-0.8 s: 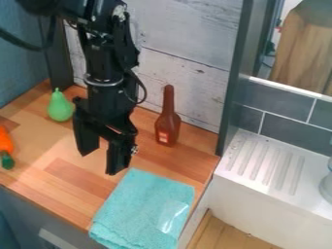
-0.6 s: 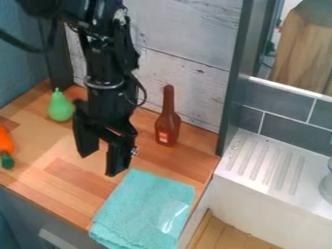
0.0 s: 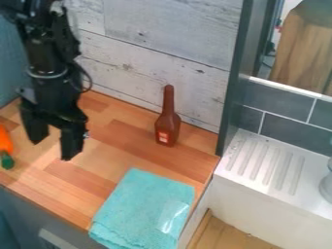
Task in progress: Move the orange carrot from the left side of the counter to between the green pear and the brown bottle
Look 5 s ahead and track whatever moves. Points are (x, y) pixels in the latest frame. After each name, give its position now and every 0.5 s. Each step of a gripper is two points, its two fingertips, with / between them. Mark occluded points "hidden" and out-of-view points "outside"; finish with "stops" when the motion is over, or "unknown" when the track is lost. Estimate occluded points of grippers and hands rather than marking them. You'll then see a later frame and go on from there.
orange toy carrot: (3, 142) (3, 142) (3, 142) (3, 142) (1, 144) (28, 142) (74, 139) (111, 134) (112, 123) (108, 117) (113, 116)
black robot gripper: (38, 142)/(69, 159) (6, 122)/(26, 135) (0, 118)/(7, 126) (0, 126)/(6, 127) (0, 145)/(12, 142) (24, 151)/(41, 144) (65, 147)/(85, 136) (97, 142)/(120, 128) (99, 132)/(119, 117) (94, 126)/(113, 113) (101, 125)/(119, 113)

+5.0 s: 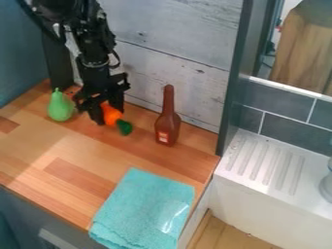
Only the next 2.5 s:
orange toy carrot: (113, 116) (115, 122) (123, 121) (124, 118) (123, 117) (122, 116)
black robot gripper: (101, 125)/(119, 113) (104, 131)/(124, 119) (110, 132)/(134, 120) (112, 129)/(139, 117) (92, 115)/(126, 107) (71, 102)/(113, 97)

